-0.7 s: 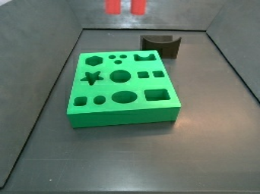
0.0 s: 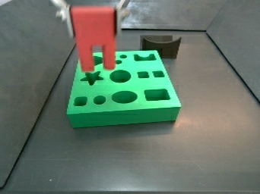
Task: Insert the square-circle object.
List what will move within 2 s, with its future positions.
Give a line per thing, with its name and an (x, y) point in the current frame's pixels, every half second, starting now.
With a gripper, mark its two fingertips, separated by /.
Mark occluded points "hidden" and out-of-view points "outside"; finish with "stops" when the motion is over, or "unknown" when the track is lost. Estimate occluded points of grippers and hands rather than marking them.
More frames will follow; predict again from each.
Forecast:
red square-circle peg: (95, 36) (83, 65) (82, 79) (84, 85) (83, 96)
gripper: (107, 34)/(84, 35) (94, 64)/(72, 65) (92, 77)/(71, 78) (96, 85)/(76, 86) (94, 97)/(75, 96)

